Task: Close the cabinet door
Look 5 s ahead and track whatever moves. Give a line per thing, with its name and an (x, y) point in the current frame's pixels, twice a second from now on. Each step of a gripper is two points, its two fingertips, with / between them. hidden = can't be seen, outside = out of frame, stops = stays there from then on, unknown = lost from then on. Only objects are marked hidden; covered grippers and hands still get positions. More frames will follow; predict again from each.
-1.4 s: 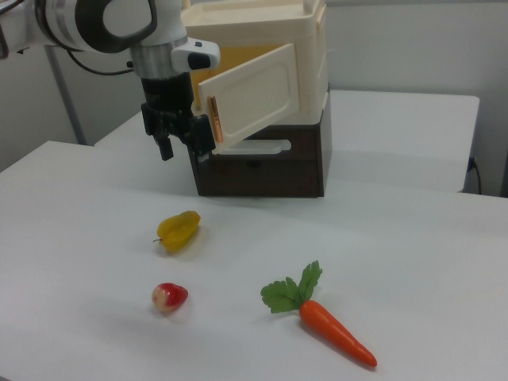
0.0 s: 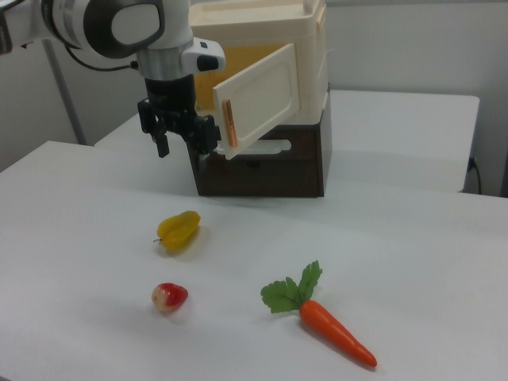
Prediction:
cream cabinet door: (259, 99) (260, 100) (261, 100) (262, 101) (256, 98) (244, 91) (243, 86) (242, 81) (243, 77) stops
gripper: (201, 168)/(167, 156) (203, 162)/(198, 161) (248, 152)/(247, 152) (273, 144)/(273, 144) (265, 130)/(264, 130) (248, 124)/(247, 124) (223, 110)/(223, 110) (217, 102)/(216, 102) (216, 86)/(216, 86) (218, 83)/(217, 83) (208, 106)/(207, 106)

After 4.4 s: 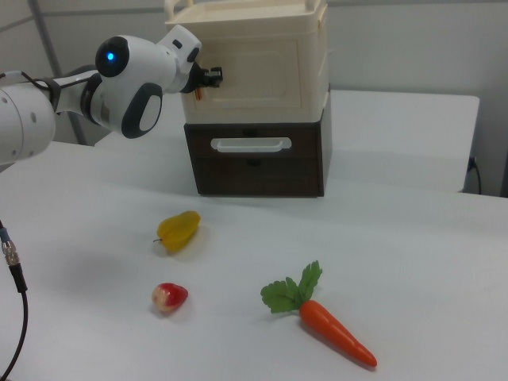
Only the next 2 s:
gripper: (218, 83)/(217, 83) (211, 98)/(210, 98) (196, 145)/(190, 144) (197, 173)/(164, 165) (202, 177)/(165, 168)

